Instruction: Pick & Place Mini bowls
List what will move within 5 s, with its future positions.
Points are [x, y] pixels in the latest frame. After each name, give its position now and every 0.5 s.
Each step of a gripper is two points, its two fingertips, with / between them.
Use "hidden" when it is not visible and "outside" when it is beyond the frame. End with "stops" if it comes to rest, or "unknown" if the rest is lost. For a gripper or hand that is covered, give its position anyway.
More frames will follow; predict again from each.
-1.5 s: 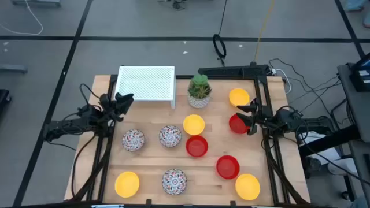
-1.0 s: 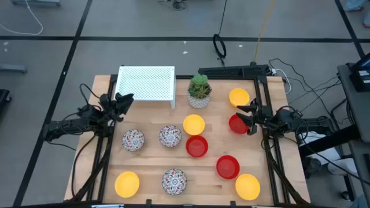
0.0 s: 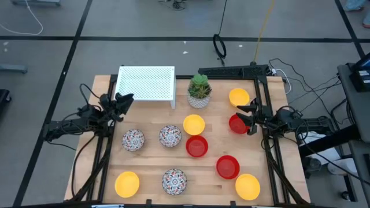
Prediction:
robot's left gripper: [134, 94]/[133, 99] [134, 94]/[133, 99] [134, 94]/[133, 99] [134, 94]/[133, 99] [133, 94]/[133, 99] [132, 92]/[132, 96] [134, 94]/[135, 99] [132, 91]/[134, 97] [149, 101]/[151, 107] [164, 113]/[165, 121] [168, 130]/[169, 138]

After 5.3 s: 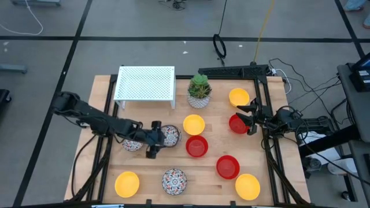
patterned mini bowl: [170, 136] [170, 136] [173, 128] [176, 121] hidden hidden hidden hidden hidden hidden hidden
robot's left gripper: [167, 139]/[166, 147] [166, 139]/[165, 146] [170, 145]/[170, 146] [178, 136]/[178, 137] [169, 92]/[169, 93] [146, 75]/[146, 76] [133, 76]/[133, 77] [132, 79]/[133, 80] [132, 80]/[133, 81] [130, 83]/[132, 85] [128, 82]/[129, 84]

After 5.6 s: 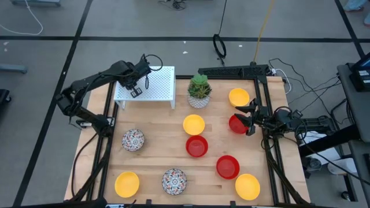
patterned mini bowl: [133, 140] [133, 140] [133, 140] [133, 140] [133, 140] [133, 140] [133, 140] [133, 140] [133, 140] [144, 135] [159, 128]
robot's left gripper: [127, 81]/[128, 83] [127, 82]/[128, 84] [125, 79]/[128, 85] [127, 75]/[131, 82] [145, 95]/[149, 100] [142, 128]/[147, 133] [143, 144]/[149, 148] [139, 144]/[145, 147] [141, 143]/[145, 146] [148, 142]/[149, 143] [164, 137]/[165, 138]

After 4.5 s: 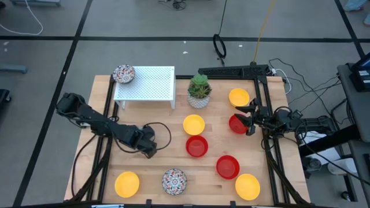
patterned mini bowl: [144, 135] [159, 128] [142, 106] [126, 84] [117, 70] hidden hidden hidden hidden hidden [124, 73]
robot's left gripper: [148, 142]/[149, 143] [164, 137]/[165, 138] [156, 109]/[157, 110] [133, 91]/[133, 91] [129, 76]/[129, 76] [131, 76]/[132, 77] [132, 77]/[132, 77] [130, 75]/[131, 76] [130, 75]/[132, 77] [128, 73]/[133, 77] [134, 73]/[140, 78]

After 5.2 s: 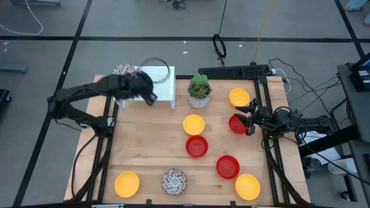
patterned mini bowl: [174, 181] [174, 181] [174, 181] [176, 182] [182, 172] [185, 141] [175, 112] [158, 93] [142, 77] [130, 74] [124, 72]
robot's left gripper: [146, 86]/[152, 91] [166, 135]/[170, 141] [168, 167]/[171, 173] [172, 172]/[176, 178] [177, 167]/[178, 168] [184, 129]/[185, 130] [169, 100]/[169, 100] [150, 81]/[150, 81] [129, 71]/[130, 71] [114, 65]/[115, 65] [114, 68]/[115, 68]

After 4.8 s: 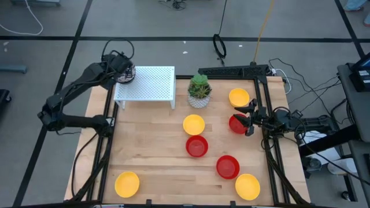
yellow mini bowl: [127, 184] [127, 184] [127, 184] [127, 184] [127, 184] [127, 184] [127, 184] [127, 184] [128, 182] [129, 179] [131, 175]
robot's left gripper: [113, 68]/[114, 68] [113, 67]/[115, 67] [114, 68]/[117, 67] [146, 91]/[148, 91] [164, 129]/[165, 130] [156, 160]/[160, 164] [156, 179]/[158, 185] [139, 186]/[143, 196] [133, 188]/[137, 198] [133, 183]/[136, 190] [136, 186]/[136, 187]

